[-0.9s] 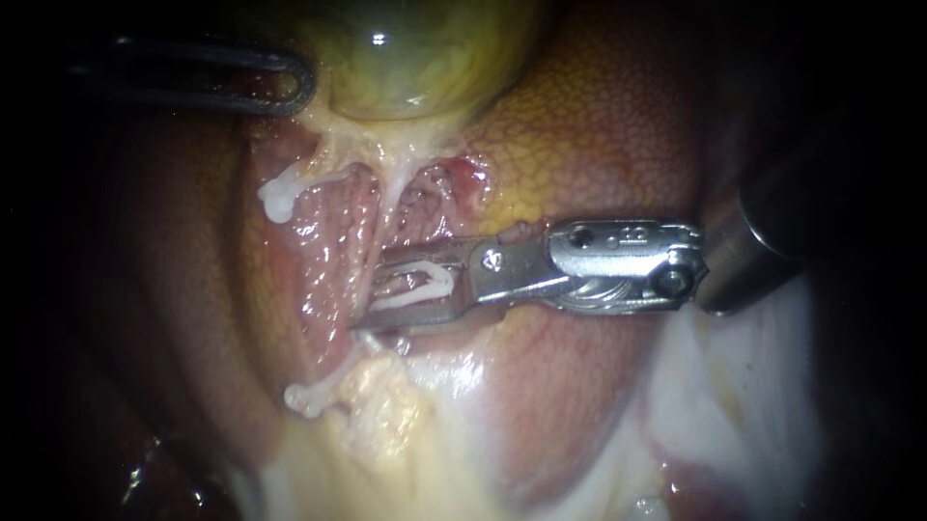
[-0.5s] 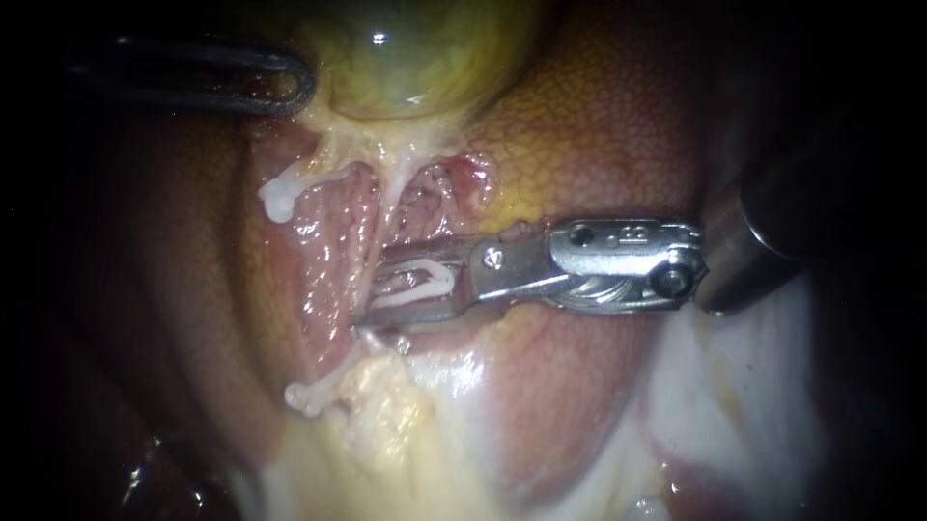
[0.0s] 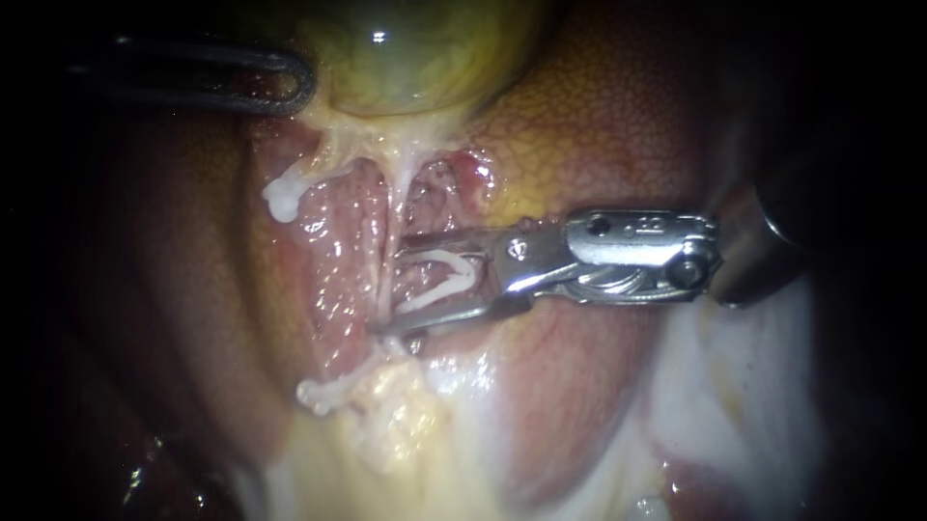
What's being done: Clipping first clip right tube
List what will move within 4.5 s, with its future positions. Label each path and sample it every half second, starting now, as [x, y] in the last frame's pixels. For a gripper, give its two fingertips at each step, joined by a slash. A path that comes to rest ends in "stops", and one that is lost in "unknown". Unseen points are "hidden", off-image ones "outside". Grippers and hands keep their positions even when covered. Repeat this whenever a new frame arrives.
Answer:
white surgical clip: [433, 281] [474, 271] [490, 269] [488, 278] [472, 299] [443, 327] [426, 354] [422, 368] [419, 353] [416, 342]
thin pink tissue tube: [391, 250] [417, 250] [424, 252] stops
right gripper: [397, 243]/[371, 330] [426, 236]/[419, 323] [439, 238]/[437, 320] [438, 252]/[439, 329] [422, 279]/[423, 352] [389, 307]/[406, 381] [367, 333]/[390, 412] [360, 349]/[383, 426] [352, 350]/[364, 397] [345, 350]/[349, 375]

